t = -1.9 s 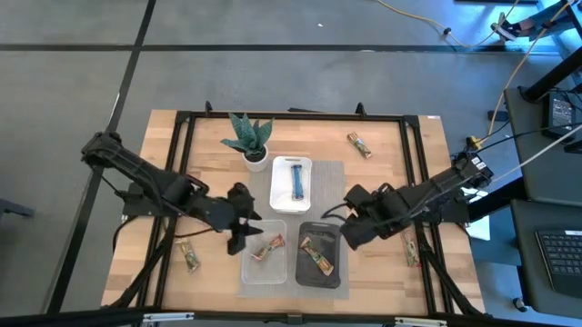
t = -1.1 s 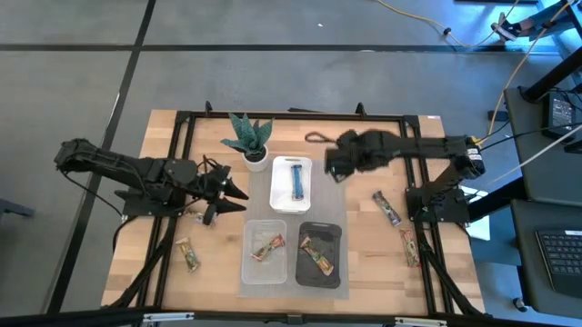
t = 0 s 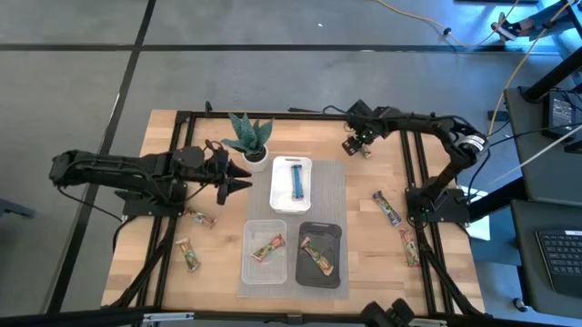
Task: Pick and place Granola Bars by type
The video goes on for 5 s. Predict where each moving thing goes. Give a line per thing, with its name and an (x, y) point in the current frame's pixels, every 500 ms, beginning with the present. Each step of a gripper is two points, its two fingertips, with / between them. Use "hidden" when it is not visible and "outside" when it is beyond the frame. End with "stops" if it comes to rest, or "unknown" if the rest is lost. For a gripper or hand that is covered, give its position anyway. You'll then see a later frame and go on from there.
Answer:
green and gold granola bar: (359, 145) (359, 145) (358, 145) (354, 147) (339, 154) (323, 183) (325, 240) (320, 245) (318, 250) (319, 252) (321, 254)
robot's right gripper: (353, 146)/(363, 140) (355, 154)/(364, 148) (357, 153)/(363, 149) (357, 152)/(362, 149) (340, 155)/(344, 152) (318, 196)/(322, 192) (325, 247)/(330, 243) (321, 256)/(327, 252) (321, 261)/(327, 257) (319, 263)/(329, 256) (345, 248)/(353, 237)

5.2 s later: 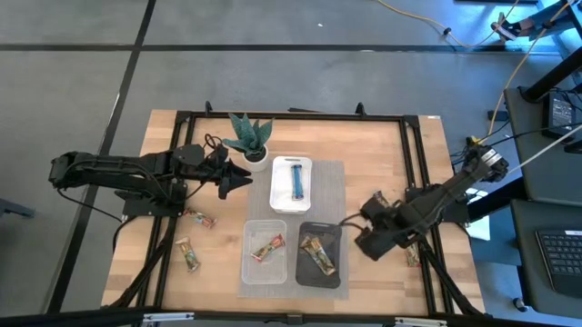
dark blue granola bar: (387, 208) hidden (387, 208) (387, 208) (387, 208) (387, 208) (387, 208) (387, 208) (364, 197) (321, 164) (291, 165)
robot's right gripper: (367, 233)/(378, 223) (381, 214)/(396, 205) (386, 210)/(405, 202) (380, 207)/(397, 201) (377, 209)/(393, 203) (380, 211)/(391, 207) (382, 209)/(389, 207) (383, 209)/(388, 207) (362, 200)/(367, 197) (315, 164)/(318, 160) (290, 167)/(295, 162)

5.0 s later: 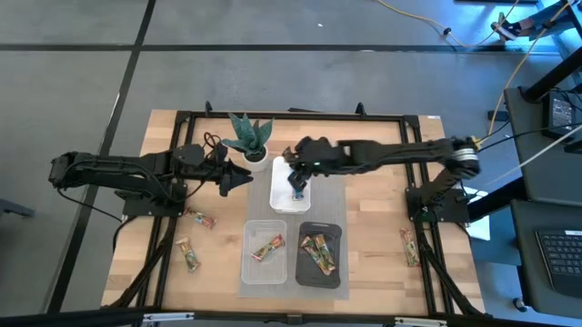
dark blue granola bar: (291, 165) hidden hidden hidden hidden (286, 186) stops
robot's left gripper: (251, 173)/(253, 179) (251, 173)/(253, 179) (251, 173)/(253, 178) (251, 173)/(253, 179) (251, 176)/(253, 185) (249, 175)/(253, 181) (231, 186)/(244, 190) (202, 211)/(218, 207) (200, 217)/(215, 209) (192, 219)/(206, 211) (196, 222)/(209, 214)
robot's right gripper: (291, 166)/(295, 161) (288, 180)/(292, 176) (287, 186)/(292, 181) (287, 186)/(294, 179) (313, 198)/(318, 188) (341, 191)/(347, 182) (339, 177)/(344, 169) (332, 176)/(336, 166) stops

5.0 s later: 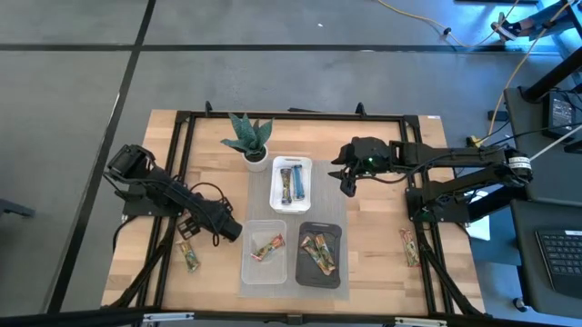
red and green granola bar: (200, 218) hidden hidden hidden hidden hidden (199, 198) hidden hidden hidden hidden
robot's left gripper: (196, 222)/(209, 214) (196, 218)/(210, 211) (196, 215)/(211, 212) (200, 216)/(214, 212) (205, 212)/(220, 213) (208, 204)/(221, 211) (196, 204)/(211, 206) (186, 203)/(202, 204) (187, 204)/(202, 203) (195, 209)/(207, 208) (210, 219)/(219, 220)

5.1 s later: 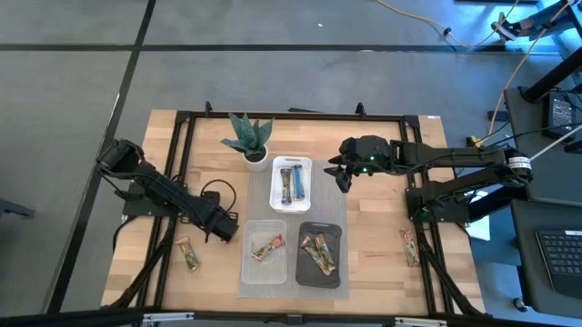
red and green granola bar: hidden hidden hidden hidden hidden hidden hidden hidden hidden (256, 218) (263, 235)
robot's left gripper: (210, 219)/(219, 220) (209, 217)/(218, 219) (207, 216)/(219, 219) (205, 208)/(218, 211) (204, 207)/(220, 209) (205, 210)/(220, 211) (208, 211)/(219, 212) (209, 210)/(216, 211) (210, 208)/(216, 209) (234, 207)/(240, 210) (267, 236)/(271, 240)

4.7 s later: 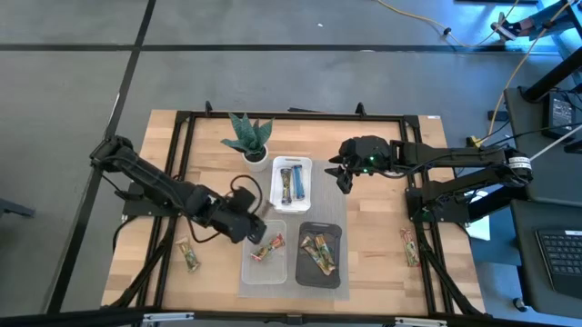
red and green granola bar: (256, 218) (267, 247) (269, 253) (270, 257) stops
robot's left gripper: (257, 218)/(262, 222) (265, 248)/(269, 252) (267, 254)/(272, 257) (267, 252)/(274, 257) (272, 240)/(278, 247) (280, 207)/(284, 217) (283, 198)/(285, 209) (284, 194)/(286, 205) (284, 194)/(286, 204) (287, 192)/(290, 202) (286, 190)/(290, 200)
robot's right gripper: (325, 171)/(330, 161) (326, 171)/(329, 161) (326, 175)/(329, 165) (326, 179)/(327, 169) (332, 198)/(330, 188) (368, 212)/(376, 205) (386, 228)/(397, 225) (398, 231)/(409, 228) (397, 238)/(408, 236) (403, 241)/(415, 240) (402, 241)/(419, 239)

